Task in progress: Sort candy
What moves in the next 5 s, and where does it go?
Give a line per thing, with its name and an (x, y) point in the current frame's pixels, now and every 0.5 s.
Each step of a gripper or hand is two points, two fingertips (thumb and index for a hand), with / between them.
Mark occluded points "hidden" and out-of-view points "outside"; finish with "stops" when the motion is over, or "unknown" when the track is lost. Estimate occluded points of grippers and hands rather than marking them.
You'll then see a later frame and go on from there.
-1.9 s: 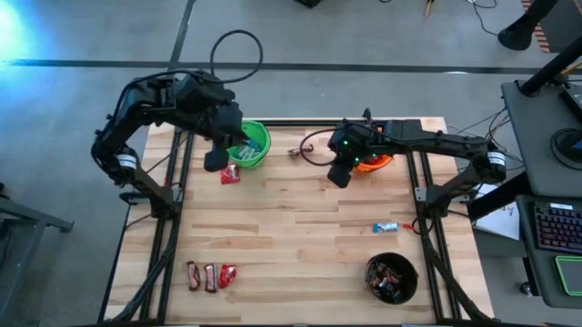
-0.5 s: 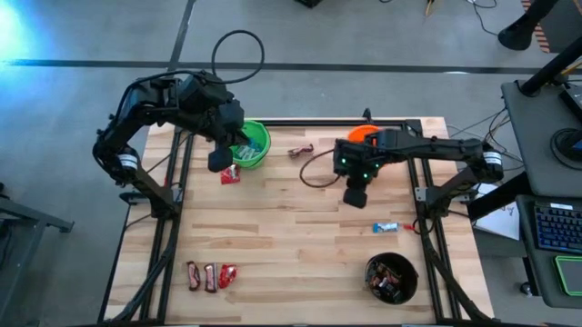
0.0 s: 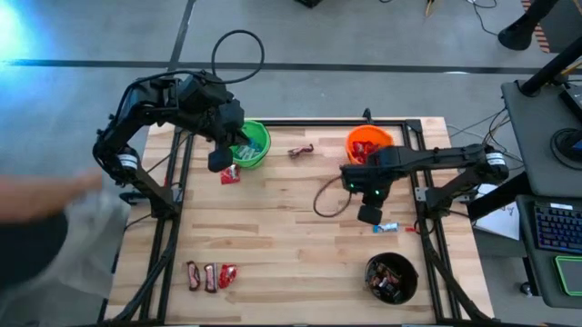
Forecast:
passer-by's hand: (98, 173)/(105, 180) (145, 60)/(148, 70) outside outside outside outside outside outside outside outside outside
robot's right gripper: (370, 204)/(370, 204) (378, 212)/(378, 212) (387, 212)/(387, 212) (390, 211)/(390, 211) (390, 213)/(390, 213) (391, 212)/(391, 211) (392, 207)/(392, 207) (398, 206)/(398, 206) (398, 208)/(398, 208) (389, 189)/(389, 189) (393, 188)/(393, 188)

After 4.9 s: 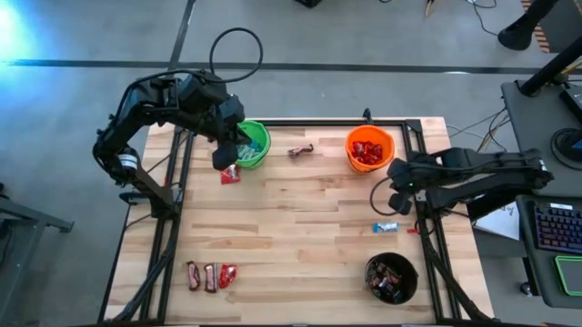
robot's left gripper: (251, 142)/(251, 142) (251, 142)/(251, 142) (251, 142)/(251, 142) (251, 142)/(251, 142) (251, 142)/(251, 142) (251, 142)/(251, 142) (251, 142)/(251, 142) (251, 142)/(251, 142) (257, 137)/(257, 137) (267, 129)/(267, 129) (267, 134)/(267, 134)
robot's right gripper: (391, 187)/(391, 186) (391, 188)/(391, 188) (393, 213)/(393, 212) (396, 211)/(396, 210) (393, 206)/(393, 206) stops

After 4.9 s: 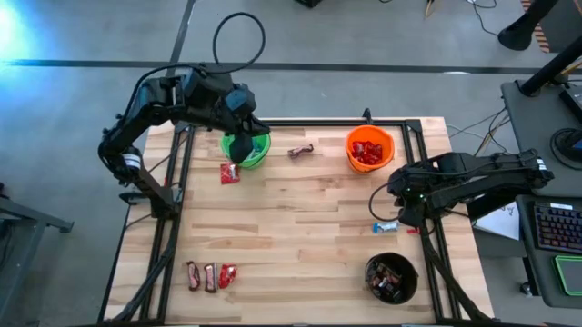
robot's left gripper: (270, 131)/(270, 131) (267, 134)/(267, 134) (264, 136)/(264, 136) (276, 168)/(276, 168) (279, 171)/(279, 171) (281, 156)/(281, 156) (284, 146)/(284, 146) (277, 155)/(277, 155) (277, 148)/(277, 148) stops
robot's right gripper: (395, 205)/(395, 205) (393, 196)/(393, 196) (394, 199)/(394, 199) (394, 198)/(394, 198) (395, 198)/(395, 198) (393, 205)/(394, 201) (388, 215)/(390, 206) (390, 224)/(391, 216) (389, 228)/(390, 220) stops

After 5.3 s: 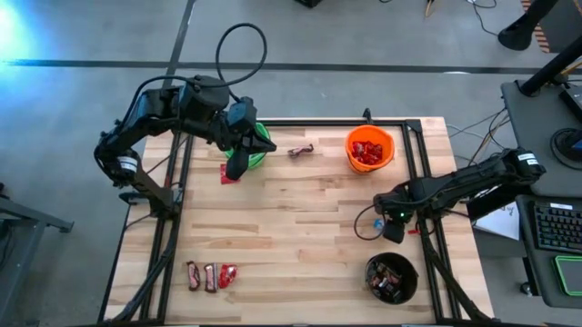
blue and white wrapped candy bar: (386, 225) (388, 224) (382, 222) (380, 221) (376, 219) (370, 215) (358, 200) (339, 188) (326, 186) (317, 186) (310, 179)
robot's left gripper: (276, 149)/(276, 149) (274, 150)/(274, 150) (274, 151)/(274, 151) (274, 151)/(274, 151) (276, 147)/(276, 147) (272, 150)/(272, 153) (274, 144)/(276, 158) (282, 147)/(284, 161) (296, 169)/(296, 182) (305, 171)/(304, 183) (306, 170)/(305, 183)
robot's right gripper: (391, 230)/(392, 226) (394, 230)/(394, 230) (387, 228)/(387, 228) (384, 227)/(384, 227) (381, 226)/(381, 226) (375, 222)/(375, 222) (361, 207)/(361, 207) (340, 193)/(340, 193) (330, 190)/(330, 189) (319, 189)/(319, 189) (313, 182)/(313, 182)

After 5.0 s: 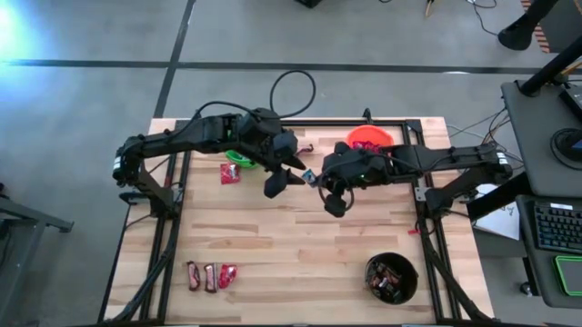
blue and white wrapped candy bar: (310, 179) (307, 175) (305, 172) (297, 168) (278, 155) (260, 137) (242, 119) (244, 135) (248, 147) stops
robot's left gripper: (306, 170)/(305, 183) (306, 168)/(305, 180) (306, 174)/(306, 174) (302, 175)/(302, 175) (275, 156)/(275, 156) (253, 136)/(253, 136) (236, 123)/(237, 124) (234, 121)/(238, 127) (242, 132)/(245, 140) (238, 138)/(239, 147) (237, 137)/(238, 147)
robot's right gripper: (313, 182)/(313, 182) (308, 180)/(308, 180) (308, 180)/(308, 180) (308, 184)/(308, 178) (316, 188)/(318, 177) (321, 189)/(323, 179) (324, 190)/(326, 180) (324, 190)/(326, 179) (313, 168)/(316, 158) (305, 158)/(310, 148) (291, 136)/(297, 128)

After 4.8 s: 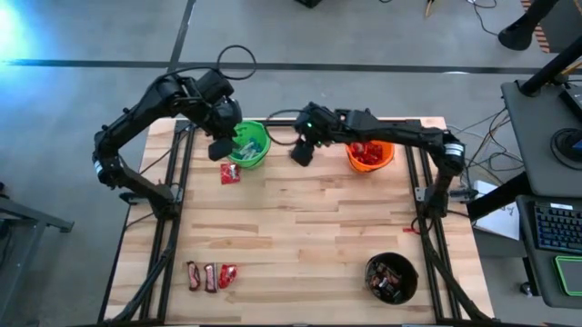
brown wrapped candy bar: hidden (301, 151) (301, 151) (301, 151) (301, 151) (301, 151) (301, 150) (302, 147) (305, 145) (312, 159) (318, 173)
robot's right gripper: (296, 142)/(302, 134) (294, 134)/(300, 127) (294, 142)/(300, 135) (297, 150)/(302, 141) (301, 154)/(305, 146) (301, 152)/(305, 143) (302, 155)/(305, 146) (306, 149)/(306, 149) (308, 144)/(308, 143) (314, 144)/(314, 144) (325, 157)/(325, 157)

